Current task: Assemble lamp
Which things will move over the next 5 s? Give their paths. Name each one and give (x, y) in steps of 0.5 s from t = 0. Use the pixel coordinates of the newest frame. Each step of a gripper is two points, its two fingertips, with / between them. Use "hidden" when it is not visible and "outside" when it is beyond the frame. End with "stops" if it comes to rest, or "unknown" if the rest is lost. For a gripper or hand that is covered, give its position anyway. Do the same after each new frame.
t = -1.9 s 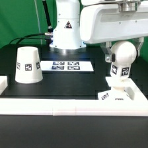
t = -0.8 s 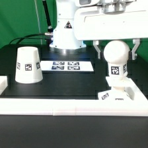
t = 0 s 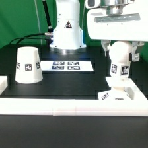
gripper: (112, 58)/(130, 60) (107, 59)/(136, 59) (107, 60)/(137, 58) (109, 60)/(134, 57) (111, 61)/(133, 57) (112, 60)/(132, 58) (108, 58)/(134, 58) (108, 59)/(131, 60) (115, 57)/(131, 61) (111, 57)/(135, 61) (107, 59)/(137, 60)

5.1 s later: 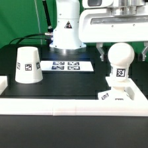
gripper: (108, 60)/(138, 60) (108, 63)/(136, 60) (110, 64)/(133, 59) (111, 64)/(130, 59) (112, 64)/(129, 60) (107, 62)/(131, 61) (107, 61)/(131, 63) (110, 61)/(129, 65) (111, 61)/(129, 65) (108, 61)/(136, 64) (108, 63)/(138, 62)

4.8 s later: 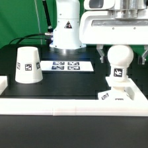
gripper: (107, 62)/(138, 63) (108, 63)/(136, 62) (109, 64)/(133, 61) (111, 65)/(128, 60) (112, 65)/(125, 61) (109, 64)/(129, 62) (106, 62)/(131, 64) (109, 61)/(131, 65) (111, 60)/(128, 66) (111, 60)/(130, 67) (107, 61)/(135, 65)

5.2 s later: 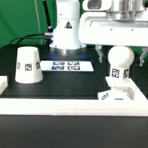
gripper: (107, 62)/(136, 64) (106, 63)/(135, 63) (108, 64)/(133, 61) (109, 65)/(129, 61) (110, 65)/(124, 61) (109, 65)/(125, 61) (106, 63)/(130, 63) (107, 61)/(131, 64) (110, 60)/(130, 65) (114, 59)/(129, 66) (112, 59)/(132, 66)

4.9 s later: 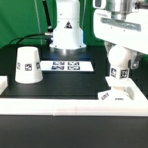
white lamp bulb: (121, 63) (121, 63) (121, 63) (121, 63) (121, 63) (120, 63) (120, 63) (119, 63) (118, 62) stops
white lamp base: (117, 93) (117, 93) (117, 93) (117, 93) (117, 93) (116, 93) (116, 93) (115, 92) (115, 92) stops
gripper: (113, 59)/(131, 66) (109, 60)/(137, 65) (106, 62)/(135, 63) (106, 63)/(133, 61) (109, 64)/(130, 59) (111, 64)/(126, 59) (110, 64)/(126, 60) (108, 62)/(132, 62) (106, 60)/(131, 62) (104, 56)/(131, 59) (87, 37)/(117, 39)

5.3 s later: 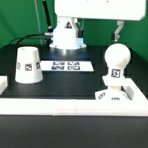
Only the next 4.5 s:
gripper: (82, 37)/(111, 40) (80, 41)/(109, 42) (73, 39)/(101, 40) (56, 43)/(84, 43) (30, 46)/(56, 48) (28, 47)/(54, 48) (29, 45)/(53, 46) (31, 48)/(54, 48) (29, 52)/(52, 53) (29, 54)/(52, 55)

